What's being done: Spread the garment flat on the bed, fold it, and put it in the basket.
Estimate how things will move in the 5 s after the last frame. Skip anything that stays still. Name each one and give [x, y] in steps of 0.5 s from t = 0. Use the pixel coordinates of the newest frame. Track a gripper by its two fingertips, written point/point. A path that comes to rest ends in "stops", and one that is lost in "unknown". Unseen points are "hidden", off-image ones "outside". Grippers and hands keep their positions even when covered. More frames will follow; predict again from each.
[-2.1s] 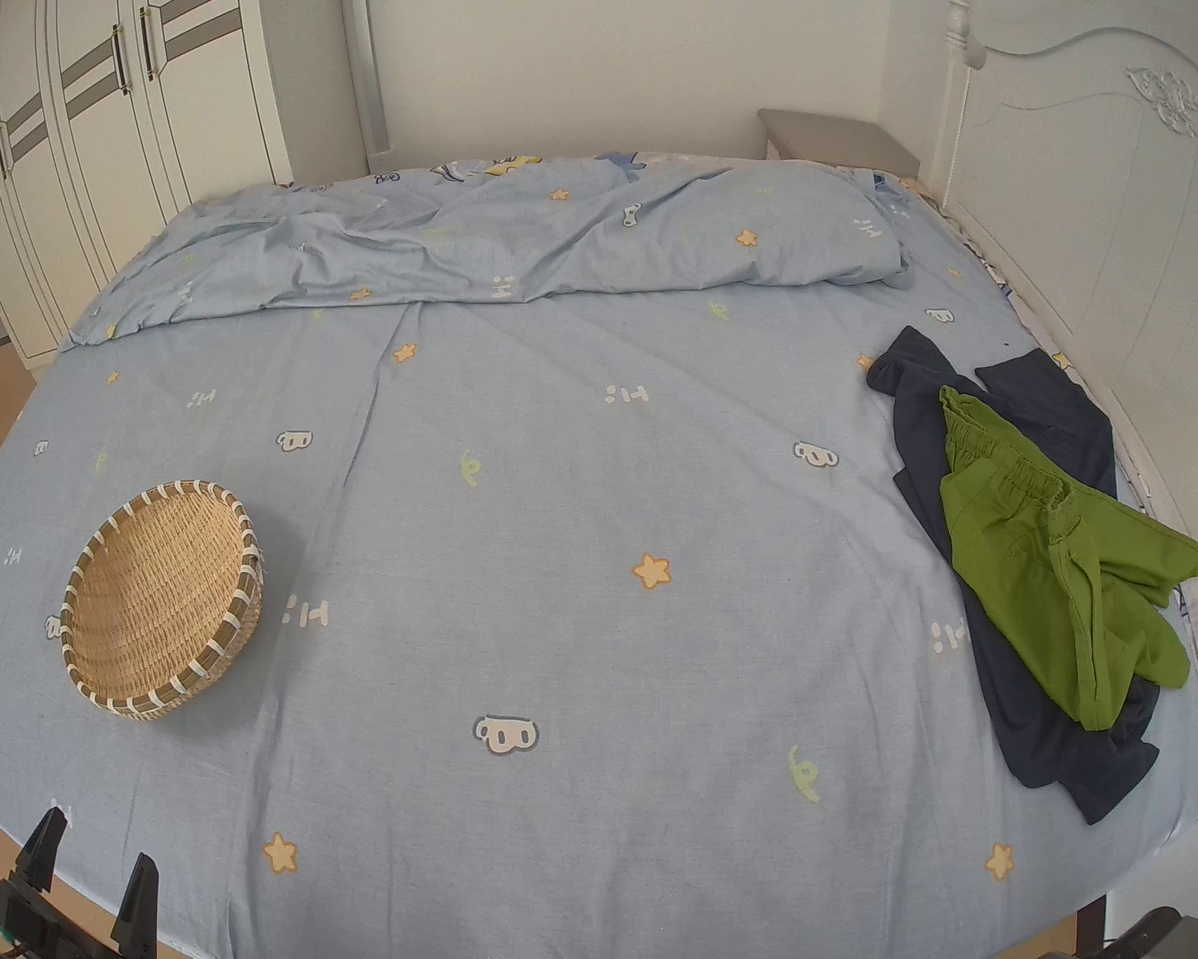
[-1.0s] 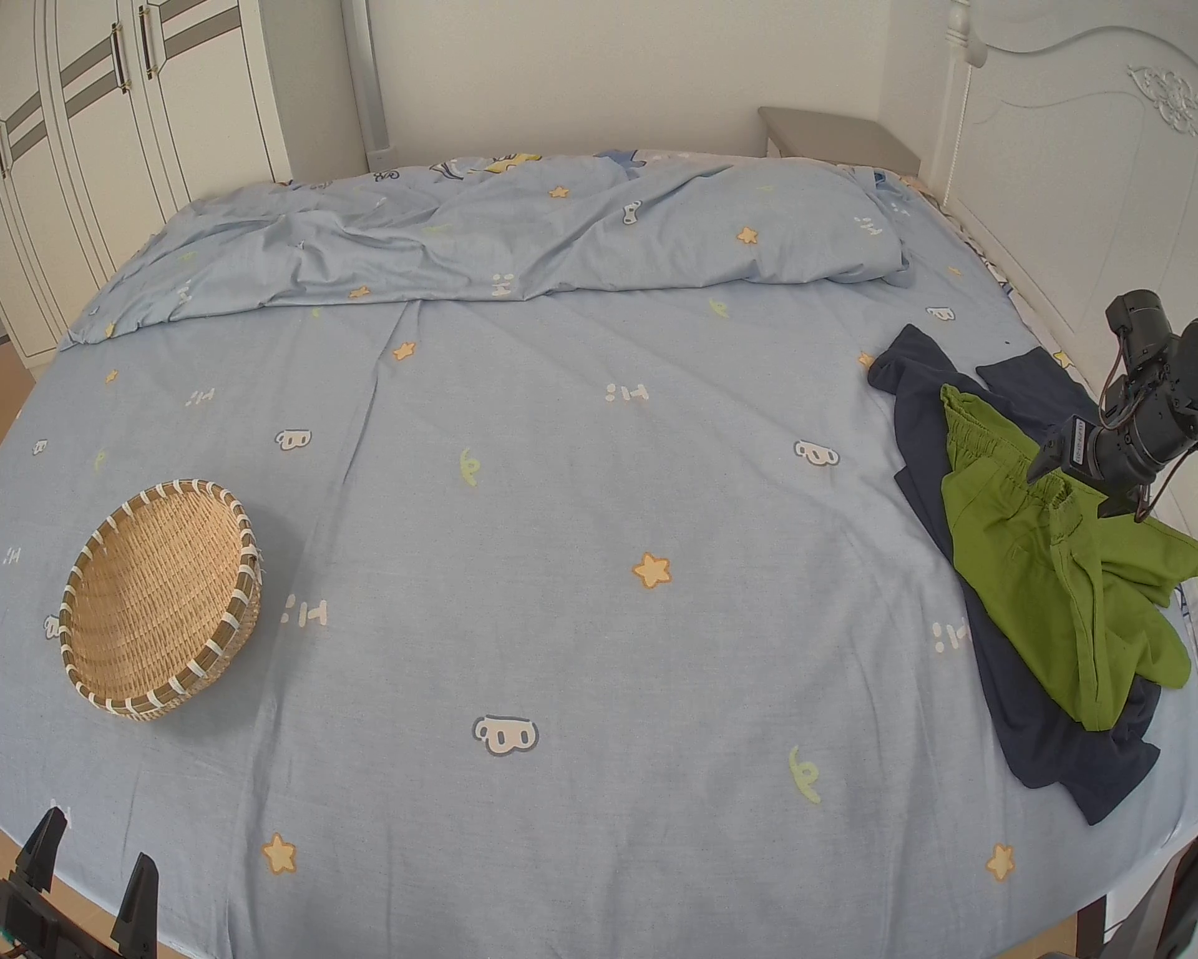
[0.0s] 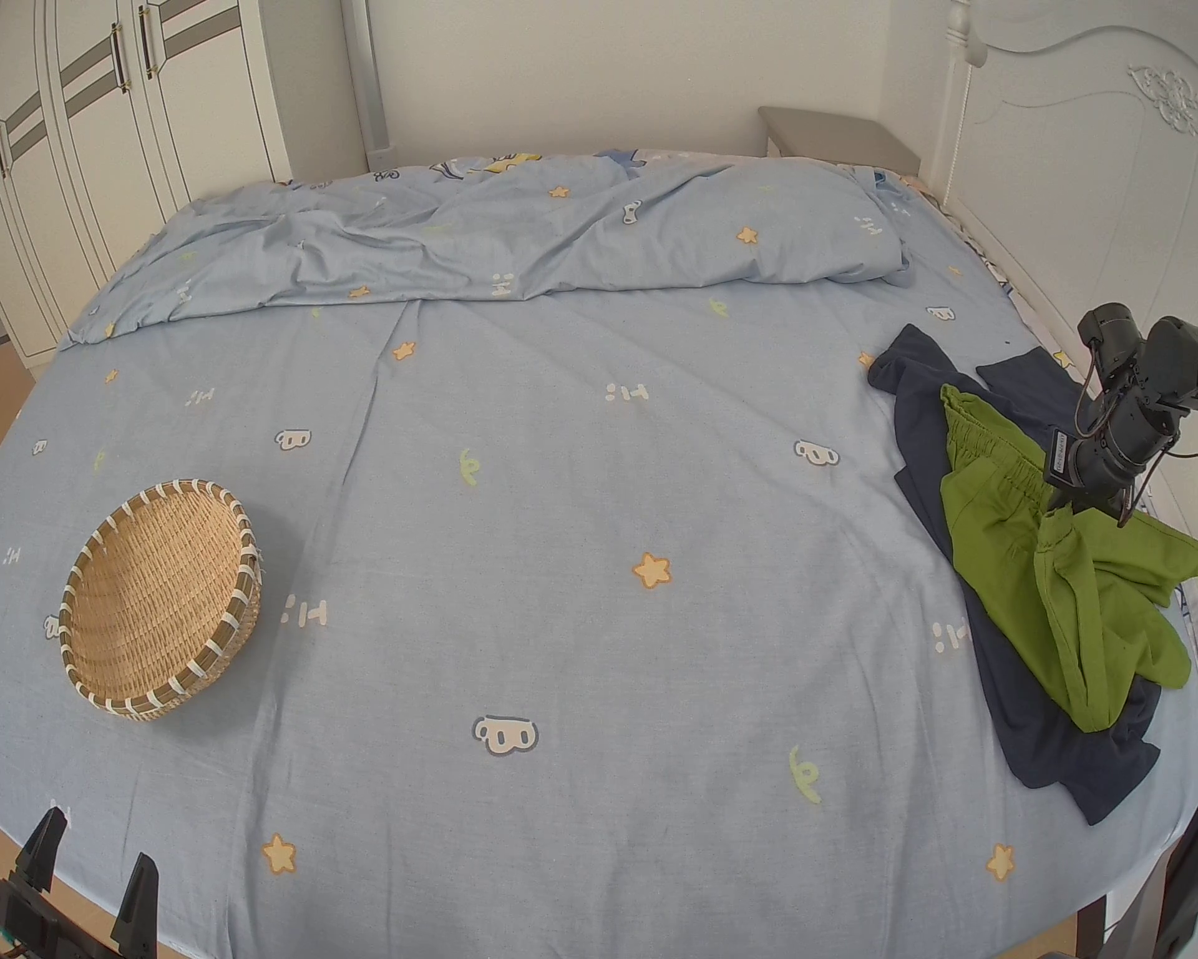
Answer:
green shorts: [1060, 560] [1044, 534] [1029, 507] [884, 528] [708, 656] [670, 704] stops
robot's left gripper: [56, 804]/[141, 852] [56, 804]/[141, 852] [56, 804]/[141, 852] [56, 804]/[141, 852] [56, 804]/[141, 852] [56, 804]/[141, 852] [56, 804]/[141, 852] [56, 804]/[142, 853] [64, 771]/[122, 837] [282, 848]/[322, 866] [346, 872]/[394, 871]
robot's right gripper: [1047, 513]/[1054, 516] [1038, 469]/[1046, 473] [956, 374]/[965, 381] [759, 371]/[773, 380] [439, 491]/[456, 497] [338, 565]/[485, 595] [457, 548]/[599, 585] [768, 582]/[858, 631] [895, 711]/[948, 740] [928, 786]/[973, 802] [938, 793]/[983, 808]

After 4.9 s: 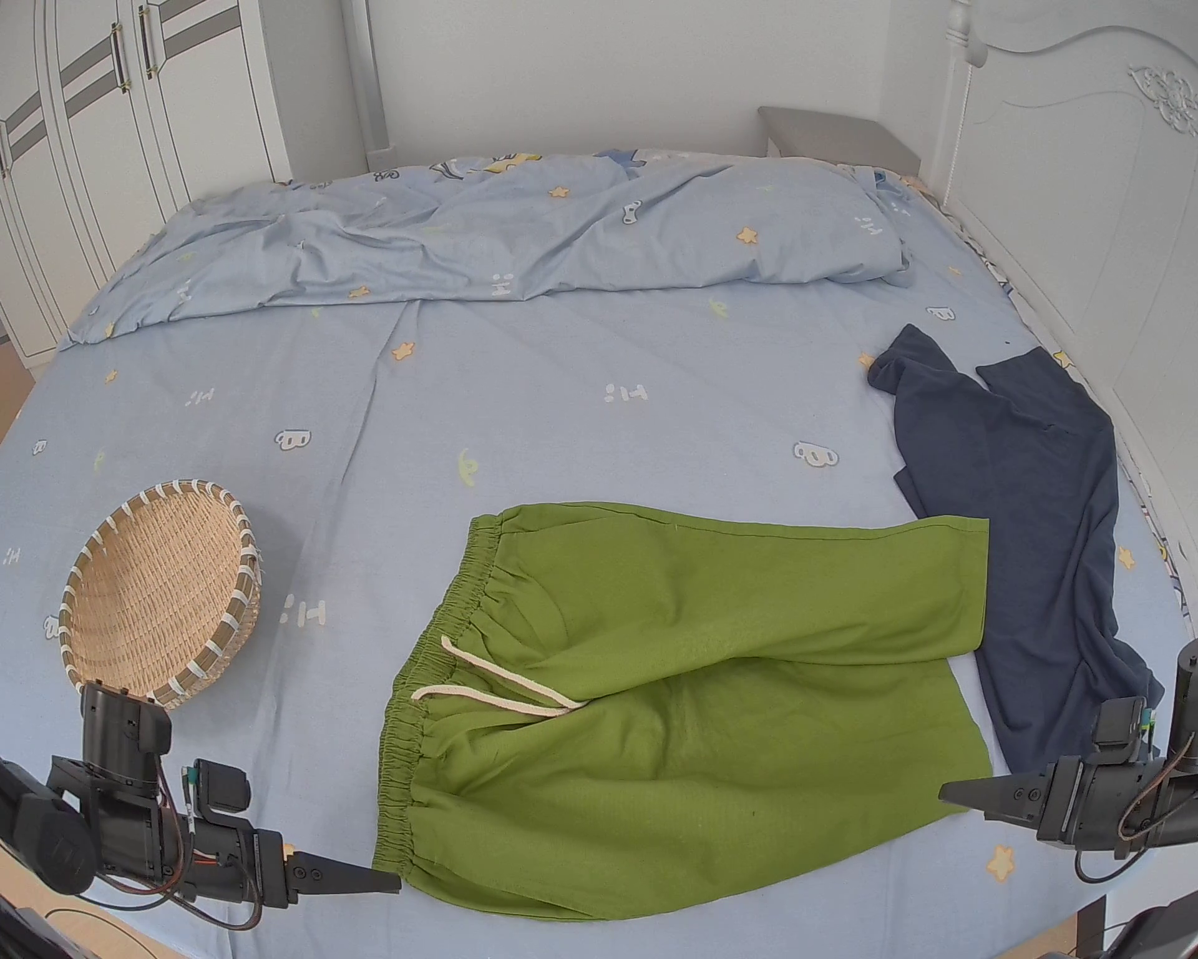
green shorts: [670, 704] [670, 704] [670, 704] [669, 703] [658, 708] [646, 716] [646, 716] [646, 716] [646, 716] [646, 716] [641, 731]
robot's left gripper: [341, 872]/[390, 876] [372, 865]/[421, 848] [393, 859]/[438, 842] [392, 851]/[397, 848] [326, 837]/[331, 834] [314, 834]/[318, 831] [316, 827]/[320, 824] [316, 823]/[319, 820] [316, 823]/[320, 820] [310, 820]/[314, 816] [300, 850]/[304, 846]
robot's right gripper: [936, 795]/[981, 810] [941, 792]/[985, 808] [951, 784]/[991, 800] [951, 792]/[991, 807] [925, 838]/[979, 846] [912, 872]/[953, 866] [913, 847]/[948, 845] [889, 863]/[917, 858] [889, 858]/[910, 853] [906, 856]/[908, 856] [913, 904]/[916, 903]

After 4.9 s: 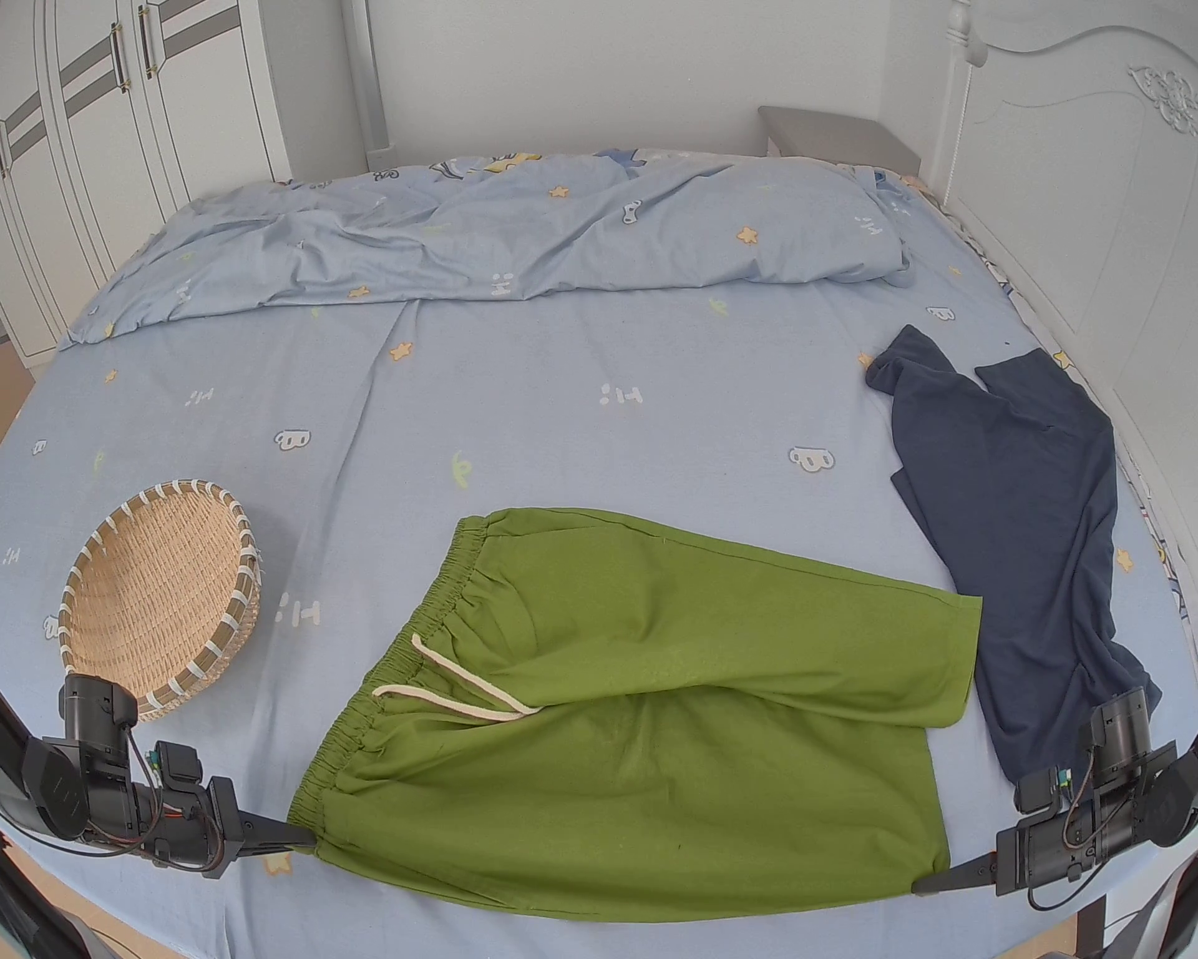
green shorts: [642, 727] [635, 748] [631, 761] [631, 762] [631, 762] [631, 762] [631, 762] [631, 762] [631, 762] [630, 759] [623, 752]
robot's left gripper: [300, 833]/[304, 829] [287, 899]/[291, 897] [283, 915]/[288, 913] [263, 919]/[310, 904] [217, 824]/[261, 796] [263, 602]/[309, 560] [372, 568]/[422, 524] [399, 577]/[447, 539] [425, 585]/[475, 551] [439, 575]/[446, 571] [413, 570]/[420, 565]
robot's right gripper: [911, 890]/[915, 889] [913, 903]/[917, 902] [917, 895]/[922, 895] [895, 902]/[939, 893] [933, 822]/[974, 813] [974, 546]/[1011, 555] [933, 514]/[974, 528] [924, 528]/[965, 542] [923, 529]/[964, 544] [923, 535]/[964, 550] [904, 569]/[946, 585]

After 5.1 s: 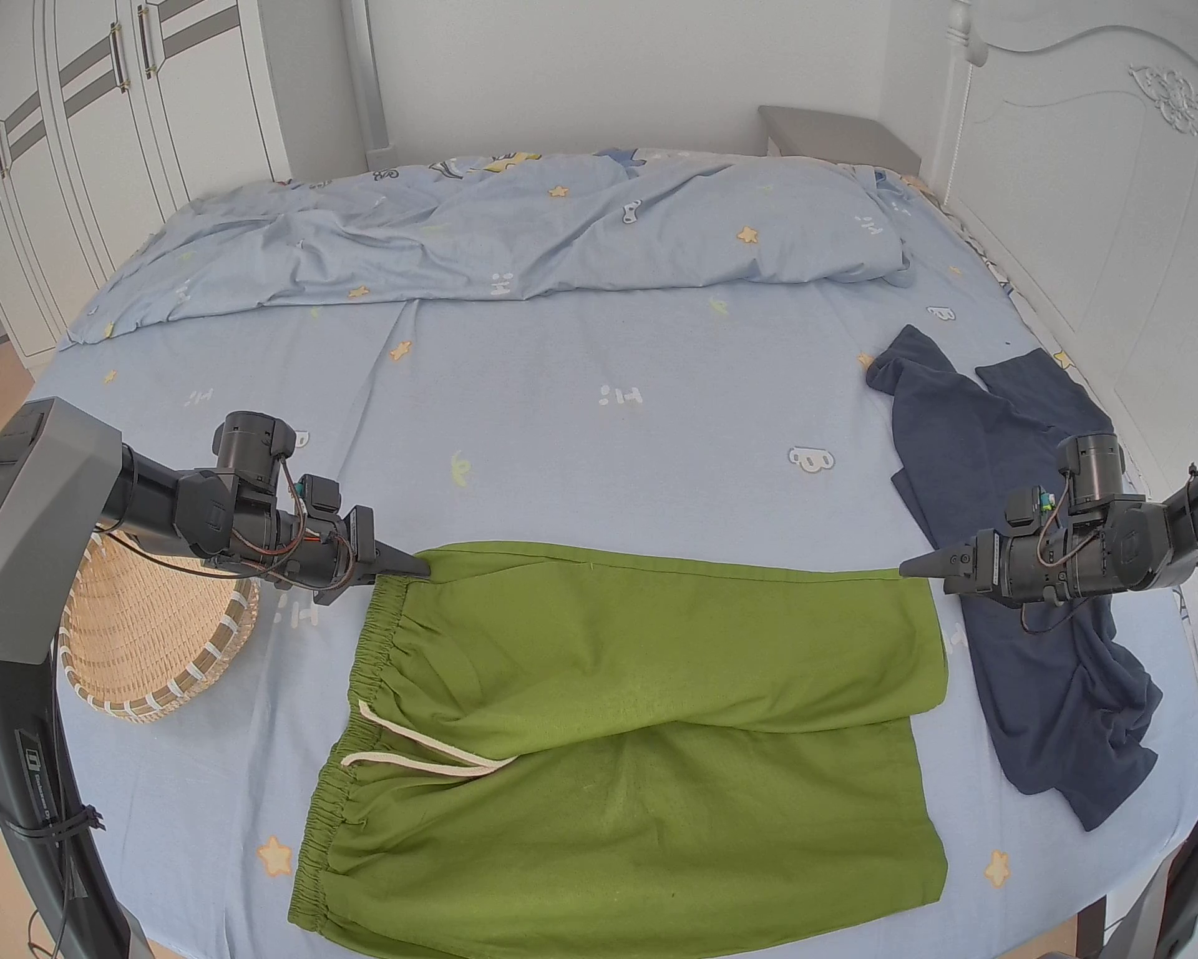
green shorts: [622, 751] [622, 751] [622, 749] [619, 726] [616, 703] [614, 680] [610, 673] [607, 681] stops
robot's left gripper: [413, 570]/[420, 565] [414, 570]/[420, 565] [407, 568]/[414, 563] [364, 539]/[371, 533] [339, 514]/[345, 508] [330, 494]/[336, 489] [328, 480]/[334, 474] [329, 481]/[335, 475] [316, 495]/[356, 455] [289, 465]/[329, 418] [278, 629]/[316, 577]
robot's right gripper: [898, 572]/[940, 588] [876, 578]/[914, 591] [892, 584]/[895, 585] [878, 506]/[881, 507] [861, 420]/[864, 421] [833, 390]/[836, 391] [807, 380]/[810, 381] [795, 384]/[803, 386] [771, 384]/[822, 400] [815, 396]/[866, 423] [883, 578]/[932, 601]

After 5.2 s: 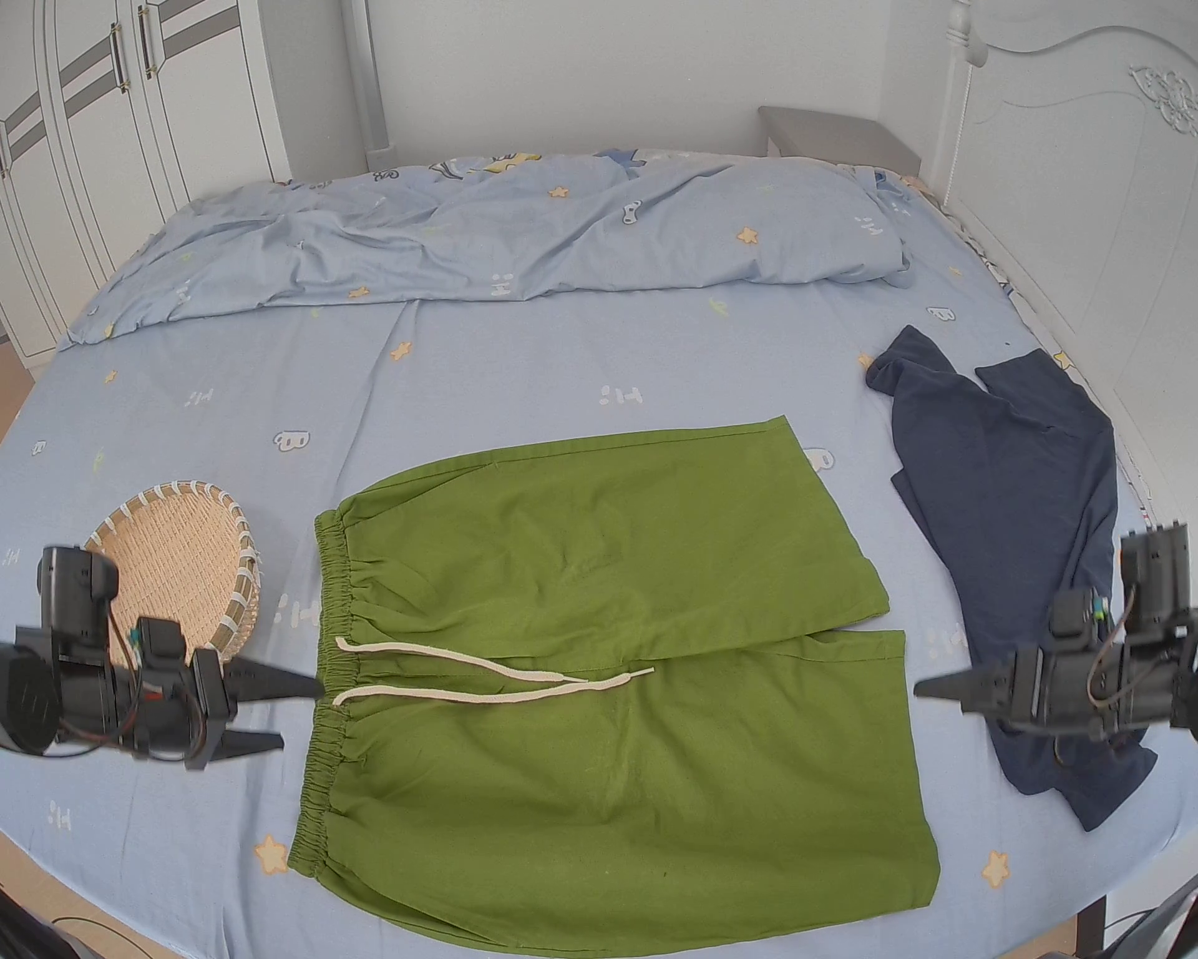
robot's left gripper: [277, 731]/[314, 682] [272, 859]/[319, 853] [292, 854]/[337, 845] [320, 846]/[324, 845] [304, 850]/[309, 849] [293, 843]/[298, 842] [294, 843]/[299, 842] [294, 842]/[299, 841] [290, 843]/[294, 842] [287, 881]/[291, 879] [271, 866]/[276, 863]
robot's right gripper: [911, 693]/[957, 706] [943, 859]/[982, 850] [947, 865]/[984, 853] [946, 869]/[984, 857] [918, 927]/[962, 907] [880, 946]/[922, 920] [859, 943]/[901, 919] [853, 929]/[891, 910] [877, 932]/[882, 930] [898, 943]/[902, 941] [914, 883]/[918, 882]

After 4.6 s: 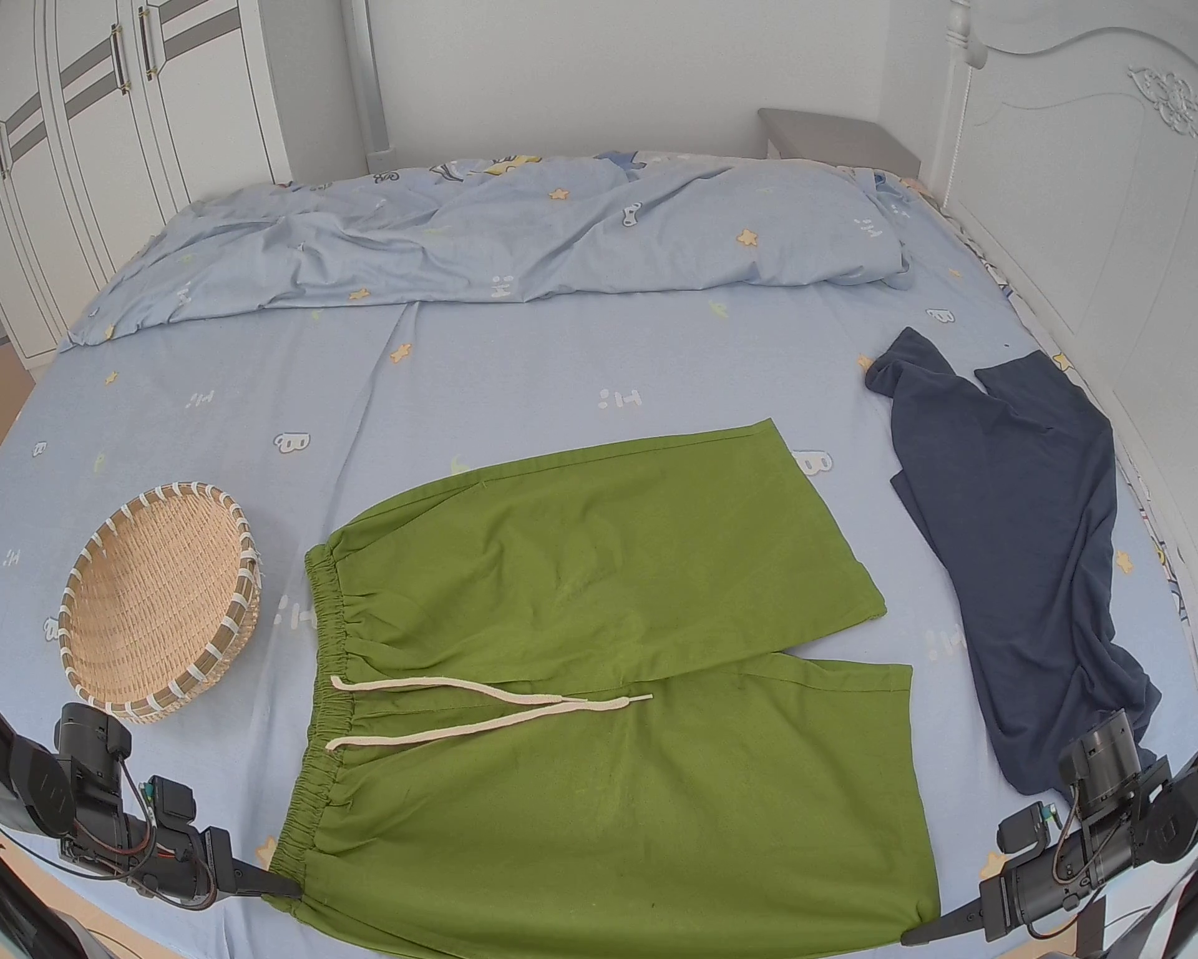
green shorts: [605, 714] [601, 693] [607, 635] [613, 577] [611, 563] [606, 559] [602, 558] stops
robot's left gripper: [285, 884]/[290, 882] [263, 848]/[267, 845] [228, 711]/[233, 704] [249, 587]/[253, 580] [264, 530]/[268, 522] [276, 517]/[281, 510] [282, 542]/[286, 535] [289, 550]/[294, 543] [288, 552]/[292, 545] [289, 555]/[294, 549] [293, 538]/[298, 532]
robot's right gripper: [901, 942]/[905, 941] [920, 849]/[924, 849] [944, 596]/[947, 599] [895, 442]/[899, 447] [864, 380]/[869, 385] [847, 378]/[852, 383] [822, 435]/[826, 439] [818, 438]/[823, 441] [812, 397]/[817, 399] stops

